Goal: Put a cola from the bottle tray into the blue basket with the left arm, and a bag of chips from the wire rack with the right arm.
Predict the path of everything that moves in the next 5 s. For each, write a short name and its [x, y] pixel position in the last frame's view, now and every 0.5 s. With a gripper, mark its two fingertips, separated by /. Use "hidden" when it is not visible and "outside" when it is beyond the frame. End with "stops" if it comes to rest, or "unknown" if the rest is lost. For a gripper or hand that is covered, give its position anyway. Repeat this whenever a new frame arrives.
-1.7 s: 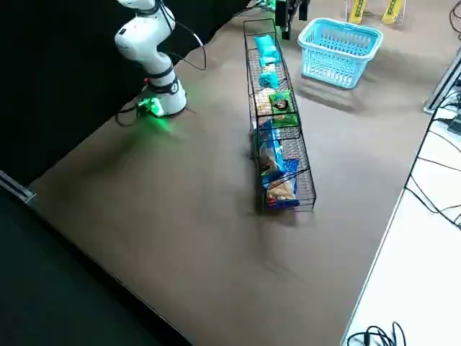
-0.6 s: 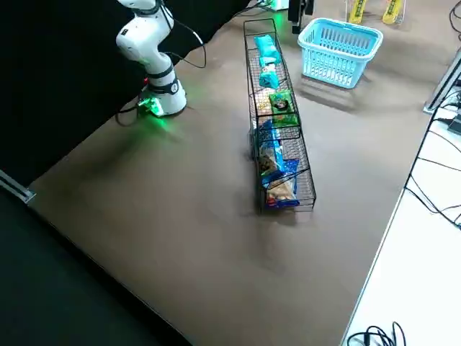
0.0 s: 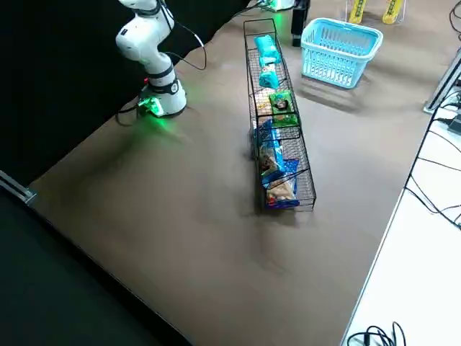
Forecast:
teal chip bag: [269, 75] [269, 75] [269, 75] [267, 74] [266, 73] [270, 66] [284, 49] [301, 27] [319, 20] [336, 25] hidden
left gripper: [296, 45]/[303, 27] [282, 60]/[287, 44] [270, 72]/[274, 60] [269, 71]/[273, 62] [269, 70]/[271, 64] [272, 62]/[274, 57] [286, 44]/[288, 39] [305, 21]/[306, 17] [323, 14]/[323, 10] [340, 20]/[337, 15] [348, 23]/[342, 18]

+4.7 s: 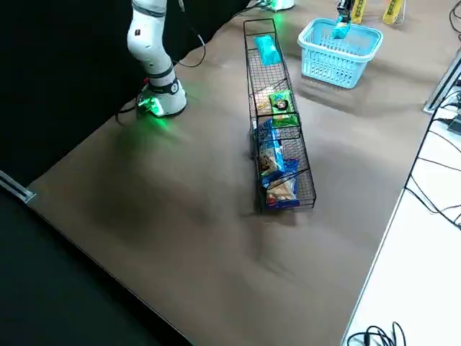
cola bottle with red label: hidden hidden hidden hidden hidden [343, 18] [336, 30] [329, 42] [325, 49] [323, 53] [322, 55]
left gripper: [346, 22]/[342, 17] [349, 24]/[342, 18] [351, 27]/[342, 19] [352, 27]/[342, 17] [343, 19]/[344, 7] [330, 16]/[339, 2] [311, 23]/[322, 7] [292, 29]/[305, 13] [284, 34]/[298, 16] [283, 36]/[298, 18] [284, 38]/[299, 20]

